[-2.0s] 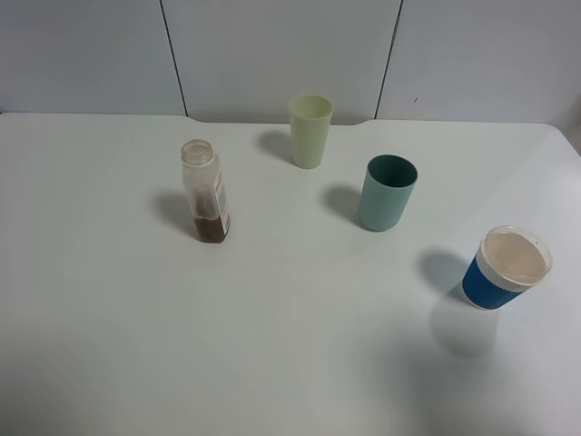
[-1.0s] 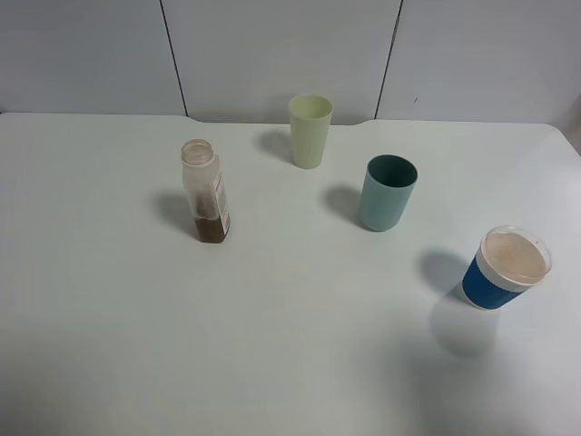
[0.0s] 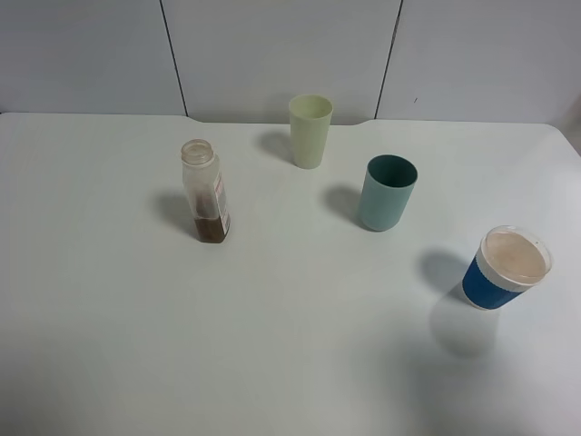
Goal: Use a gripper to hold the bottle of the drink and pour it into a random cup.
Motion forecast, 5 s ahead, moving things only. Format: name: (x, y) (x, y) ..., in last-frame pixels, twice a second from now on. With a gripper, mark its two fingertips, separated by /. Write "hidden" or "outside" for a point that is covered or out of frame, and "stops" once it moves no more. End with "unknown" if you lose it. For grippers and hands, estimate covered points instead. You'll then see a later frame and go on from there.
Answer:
black robot gripper: outside outside outside outside outside (34, 213)/(33, 202) (102, 218)/(101, 208) (159, 228)/(158, 218) (188, 228)/(186, 218) (198, 226)/(193, 216) (206, 228)/(194, 217)

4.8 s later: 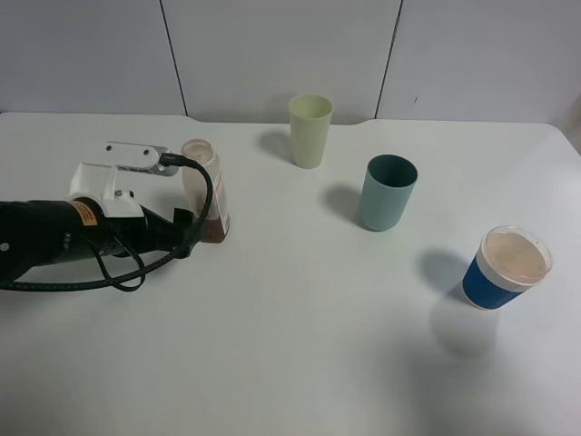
clear plastic drink bottle: (206, 193) (207, 191) (208, 190) (208, 190) (207, 188) (203, 187) (199, 185) (199, 184) (198, 184) (203, 183) (202, 155)
black robot gripper: (203, 229)/(194, 218) (210, 228)/(194, 215) (218, 226)/(193, 211) (225, 222)/(193, 206) (228, 214)/(190, 199) (227, 206)/(181, 193) (228, 201)/(167, 189) (234, 204)/(166, 187) (229, 207)/(174, 190) (225, 208)/(186, 193) (223, 183)/(186, 168)

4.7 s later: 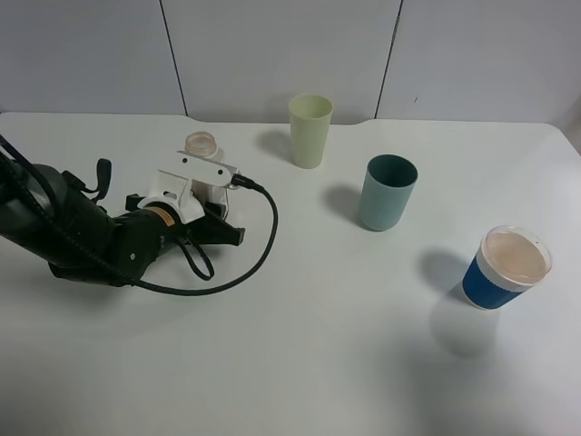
clear plastic drink bottle: (206, 183) (200, 139) (195, 95) (189, 70) (182, 58) (178, 52) (180, 54) (183, 58) (204, 68) (215, 69) (229, 68)
black robot gripper: (225, 209)/(190, 193) (221, 169)/(184, 154) (218, 129)/(179, 114) (213, 105)/(173, 92) (208, 93)/(167, 82) (204, 86)/(163, 76) (202, 89)/(161, 76) (202, 92)/(161, 78) (216, 98)/(181, 77) (222, 97)/(192, 71) (233, 94)/(207, 65)

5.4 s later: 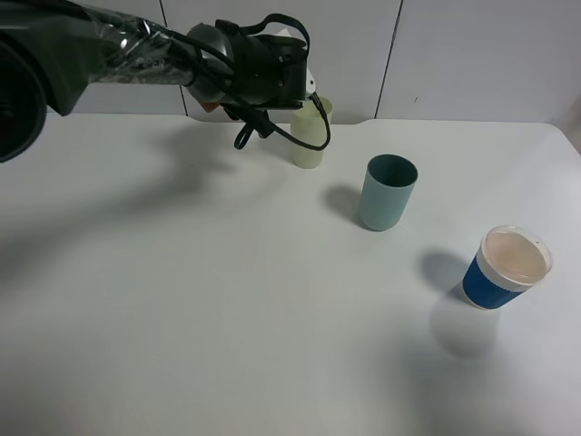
clear plastic drink bottle: (243, 68) (258, 73) (263, 71) (257, 62) (255, 56) (254, 52) (254, 46) (253, 42) stops
black robot gripper: (243, 94)/(222, 63) (256, 97)/(239, 63) (257, 94)/(245, 58) (248, 84)/(242, 46) (245, 78)/(241, 39) (243, 72)/(241, 33) (242, 67)/(241, 27) (241, 63)/(241, 23) (240, 60)/(242, 20) stops

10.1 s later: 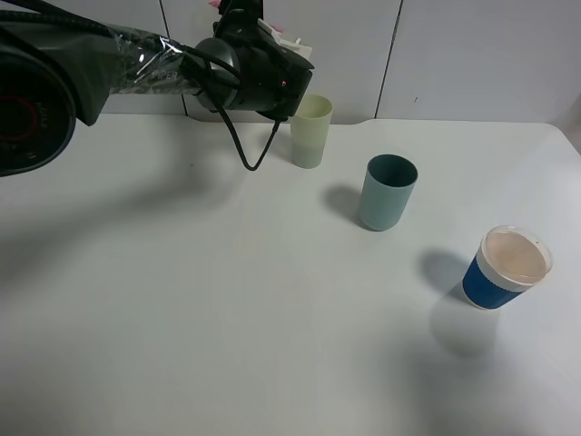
clear plastic drink bottle: (252, 37) (263, 40) (273, 43) (276, 43) (279, 44) (292, 10) hidden (313, 0) (279, 17) (216, 78) (179, 95)
black robot gripper: (233, 51)/(251, 15) (244, 54)/(262, 17) (254, 56)/(273, 19) (256, 56)/(276, 20) (259, 56)/(279, 20) (276, 31)/(278, 4) (298, 9)/(272, 0) (329, 11)/(285, 0) (298, 54)/(254, 34) (235, 127)/(194, 105) (205, 141)/(163, 119)

